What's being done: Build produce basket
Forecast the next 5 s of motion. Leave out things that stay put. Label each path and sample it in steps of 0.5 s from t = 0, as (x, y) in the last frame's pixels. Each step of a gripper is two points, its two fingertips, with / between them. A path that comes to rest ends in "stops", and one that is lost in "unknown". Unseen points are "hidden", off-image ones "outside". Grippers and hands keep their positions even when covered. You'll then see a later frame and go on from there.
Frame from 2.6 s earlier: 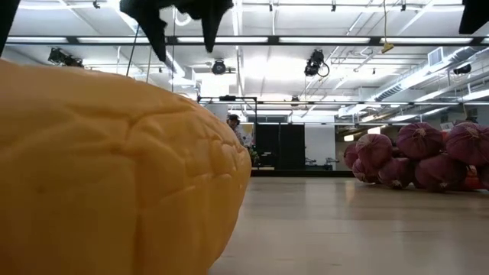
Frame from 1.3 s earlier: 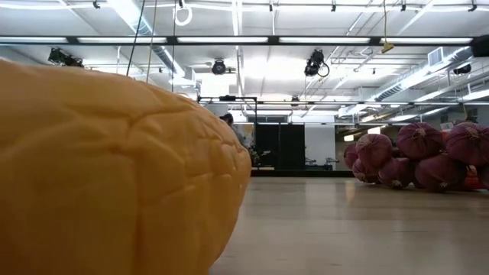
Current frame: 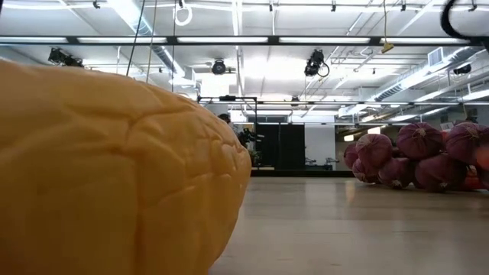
carrot with green leaves: (486, 157) (386, 80) (264, 40) (246, 17) (238, 2) (237, 5) (235, 7) (225, 17) (169, 52) hidden hidden
robot's left gripper: outside outside outside outside (235, 16)/outside (240, 20)/outside (245, 13)/(252, 4) (237, 26)/(243, 18) (178, 64)/(185, 61) (173, 73)/(191, 70) (197, 40)/(214, 27)
robot's right gripper: outside (385, 89)/(386, 106) (248, 43)/(255, 58) (234, 19)/(236, 32) outside/(234, 3) outside/(235, 9) outside/(236, 13) (234, 8)/(237, 34) (237, 21)/(242, 49) (238, 17)/(242, 46) (258, 66)/(273, 90)

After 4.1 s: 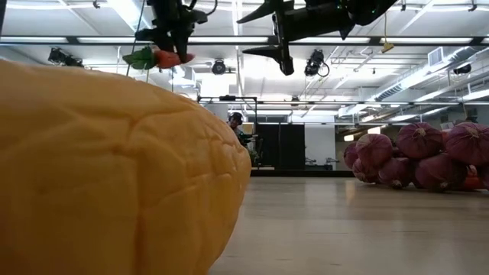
string of red onions: (424, 157) (424, 157) (424, 157) (424, 157) (424, 157) (424, 157) (423, 157) (420, 158) (417, 158) (400, 160) (393, 159)
small dark eggplant: hidden hidden hidden hidden hidden hidden hidden hidden hidden (337, 99) (287, 58)
robot's left gripper: (176, 66)/(184, 63) (174, 73)/(192, 69) (198, 29)/(215, 12) outside outside outside outside outside outside outside outside
robot's right gripper: (237, 23)/(243, 51) (238, 15)/(242, 45) (270, 77)/(287, 98) (357, 93)/(376, 105) (429, 138)/(446, 139) (442, 168)/(460, 167) (435, 174)/(452, 171) (448, 185)/(462, 184) (430, 173)/(440, 173) (335, 103)/(344, 108) (284, 63)/(290, 73)

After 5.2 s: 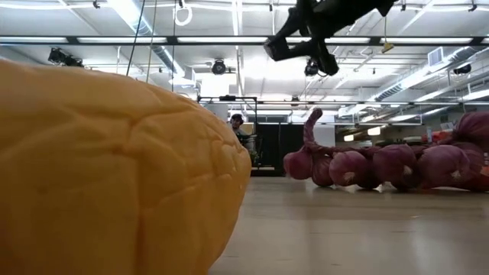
small dark eggplant: (276, 49) (261, 24) (250, 8) (249, 2) (249, 3) (225, 24) hidden hidden hidden hidden hidden
robot's left gripper: outside (194, 6)/outside (230, 3)/outside (246, 20)/outside (253, 16)/(264, 3) (238, 32)/(246, 24) (173, 64)/(181, 63) (141, 86)/(153, 89) (156, 75)/(176, 75) (220, 19)/outside (225, 9)/outside
robot's right gripper: (270, 50)/(275, 61) (252, 24)/(256, 37) (242, 4)/(244, 19) outside/(242, 9) outside/(242, 11) (245, 22)/(251, 45) (254, 43)/(265, 70) (254, 45)/(265, 71) (270, 59)/(282, 86) (345, 104)/(362, 121) (400, 126)/(409, 129)

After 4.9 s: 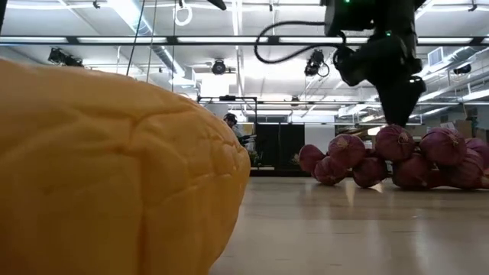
string of red onions: (402, 159) (403, 159) (413, 159) (407, 157) (402, 156) (369, 155) (337, 155) (324, 154) stops
red chili pepper: hidden hidden hidden hidden hidden hidden (270, 26) (264, 15) (255, 0) (254, 0) hidden
robot's left gripper: (224, 10)/outside (225, 8)/outside (225, 8)/outside (225, 10)/outside (225, 10)/outside (225, 11)/outside (239, 3)/outside (242, 7)/outside (248, 7)/outside (251, 7)/outside (258, 6)/outside
robot's right gripper: (388, 123)/(398, 129) (428, 154)/(432, 154) (436, 176)/(442, 176) (422, 181)/(428, 182) (402, 166)/(406, 167) (325, 95)/(329, 100) (269, 30)/(272, 39) outside/(258, 6) outside stops

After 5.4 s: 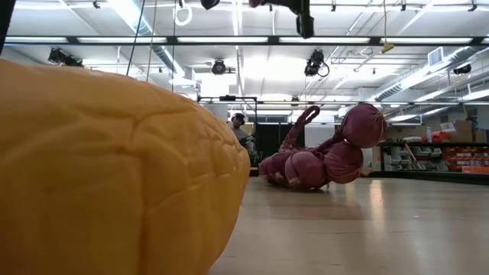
yellow-orange oval bread-like toy: (107, 176) (107, 176) (107, 176) (107, 176) (107, 176) (107, 176) (107, 176) (107, 176) (109, 175) (117, 170) (124, 165)
red chili pepper: (254, 1) (193, 35) hidden hidden hidden hidden hidden hidden hidden hidden hidden
robot's left gripper: (263, 1)/outside (209, 45)/(217, 41) (175, 67)/(183, 67) (165, 71)/(184, 69) (191, 47)/(211, 33) outside outside outside (135, 63)/outside (122, 147)/(280, 94) (132, 186)/(299, 142)
robot's right gripper: outside/(257, 4) (263, 24)/(275, 51) (262, 24)/(274, 52) (271, 18)/(279, 53) (302, 59)/(316, 84) (357, 68)/(381, 96) (466, 17)/(467, 69) outside outside outside outside

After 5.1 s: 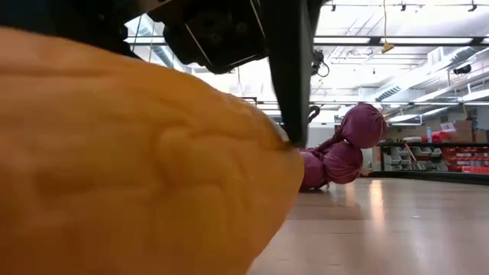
yellow-orange oval bread-like toy: (126, 164) (147, 130) (167, 95) (193, 79) (204, 80) (187, 84) (168, 88) (153, 92) hidden hidden hidden
robot's left gripper: (124, 184)/(291, 140) (108, 195)/(213, 172) (169, 113)/(208, 102) (223, 88)/(239, 83) (206, 75)/(218, 72) (193, 81)/(203, 81) (176, 77)/(186, 77) (159, 88)/(170, 88) (156, 88)/(168, 88) (157, 87)/(181, 82) (177, 64)/(210, 53)
robot's right gripper: outside outside outside outside (480, 62)/outside (429, 81)/(447, 103) (404, 89)/(425, 108) (392, 91)/(412, 110) (395, 88)/(417, 109) (346, 83)/(367, 105) (322, 102)/(343, 124)

